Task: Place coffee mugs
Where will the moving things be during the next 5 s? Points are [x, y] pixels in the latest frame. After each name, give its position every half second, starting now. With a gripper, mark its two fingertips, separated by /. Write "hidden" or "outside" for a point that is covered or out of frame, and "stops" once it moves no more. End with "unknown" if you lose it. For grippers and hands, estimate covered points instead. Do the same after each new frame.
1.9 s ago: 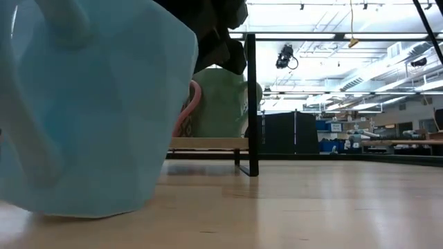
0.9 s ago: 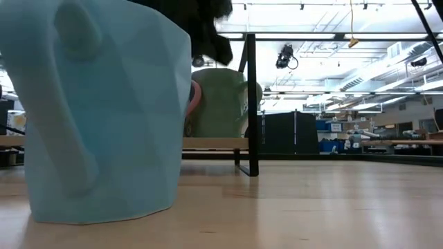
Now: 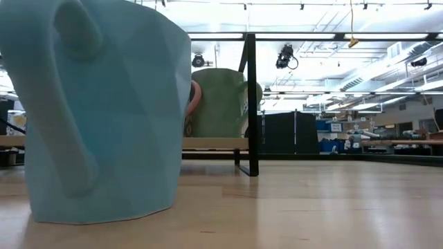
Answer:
light blue faceted mug: [96, 108] [96, 108] [96, 108] [96, 108] [78, 108] [21, 52] [0, 3] [0, 75] [8, 77] [15, 80] [15, 85]
robot's left gripper: outside [188, 32]/[180, 18] [165, 75]/[153, 65] [156, 84]/[142, 74] [149, 80]/[144, 77] [93, 32]/[89, 27] outside outside [21, 51]/[22, 50] [21, 55]/[22, 55] [14, 75]/[15, 75]

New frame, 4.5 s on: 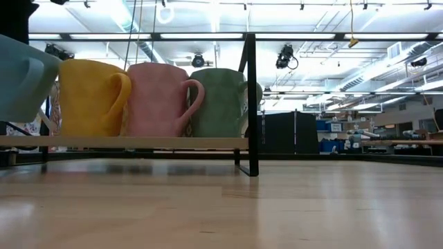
light blue faceted mug: [15, 80] [15, 85] [15, 90] [16, 95] stops
robot's left gripper: [21, 55]/[22, 55] [14, 75]/[15, 75] [17, 76]/[18, 77] [23, 76]/[25, 77] [18, 76]/[23, 78] [8, 75]/[13, 78] [47, 24]/[48, 15] outside outside outside [106, 22]/[101, 12]
robot's right gripper: outside outside outside outside outside outside outside outside outside outside outside/[376, 2]

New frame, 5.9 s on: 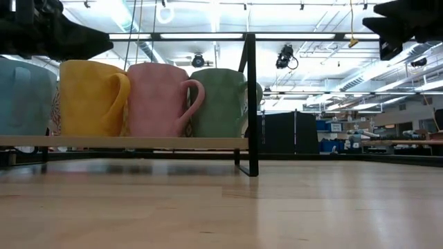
robot's left gripper: [113, 43]/[108, 35] [113, 43]/[108, 36] [113, 42]/[108, 34] [115, 46]/[109, 38] [114, 54]/[108, 48] [113, 63]/[107, 59] [115, 50]/[109, 46] [113, 38]/[105, 33] [113, 50]/[104, 46] [108, 10]/[100, 1] outside
robot's right gripper: [373, 11]/[362, 23] [360, 26]/[351, 35] [347, 44]/[341, 51] [347, 52]/[340, 58] [344, 66]/[339, 72] stops

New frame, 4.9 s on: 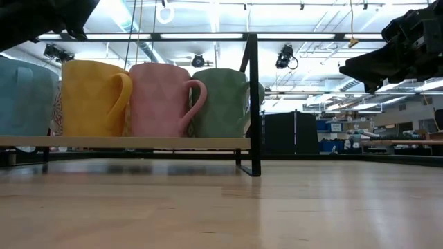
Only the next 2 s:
robot's left gripper: outside outside [108, 10]/[100, 0] [113, 35]/[105, 27] [113, 36]/[105, 29]

